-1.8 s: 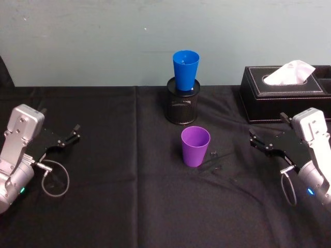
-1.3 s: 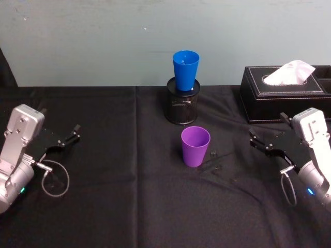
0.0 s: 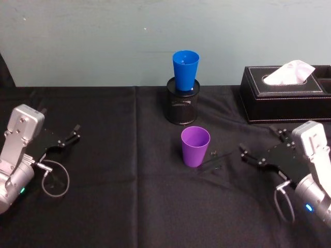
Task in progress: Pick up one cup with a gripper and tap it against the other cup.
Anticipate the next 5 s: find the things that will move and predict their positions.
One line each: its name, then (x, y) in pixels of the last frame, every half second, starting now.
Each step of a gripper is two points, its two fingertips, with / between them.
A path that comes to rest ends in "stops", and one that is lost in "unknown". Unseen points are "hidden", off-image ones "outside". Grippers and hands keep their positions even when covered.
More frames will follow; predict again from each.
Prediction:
purple cup: (195, 146) (195, 146) (195, 146) (195, 141) (197, 133) (208, 116) stops
robot's right gripper: (242, 146)/(270, 129) (203, 161)/(229, 143) (183, 152)/(209, 137) (180, 146)/(201, 134) (187, 130)/(207, 120) (196, 113)/(216, 105) stops

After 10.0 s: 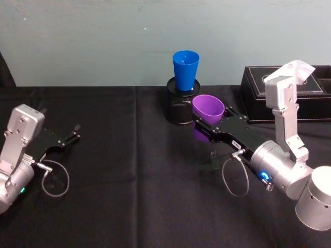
purple cup: (207, 117) (207, 117) (207, 116) (206, 115) (194, 107) (190, 97) (191, 91) (192, 86) stops
robot's right gripper: (195, 115)/(216, 106) (195, 115)/(216, 106) (195, 115)/(216, 106) (194, 113)/(215, 104) (182, 105)/(202, 97) (179, 93)/(199, 86) (179, 85)/(199, 79) (181, 80)/(201, 76) stops

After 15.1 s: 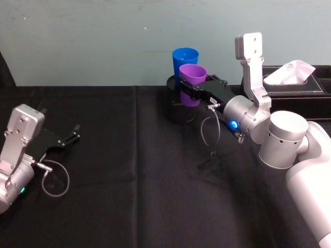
purple cup: (192, 85) (192, 86) (192, 96) (195, 120) (197, 141) (197, 145) stops
robot's right gripper: (181, 79)/(201, 75) (181, 79)/(201, 75) (181, 91)/(201, 85) (185, 120)/(206, 112) (185, 138)/(206, 130) (185, 143)/(206, 135) (184, 133)/(213, 123) (214, 105)/(247, 97) (229, 106)/(261, 95) stops

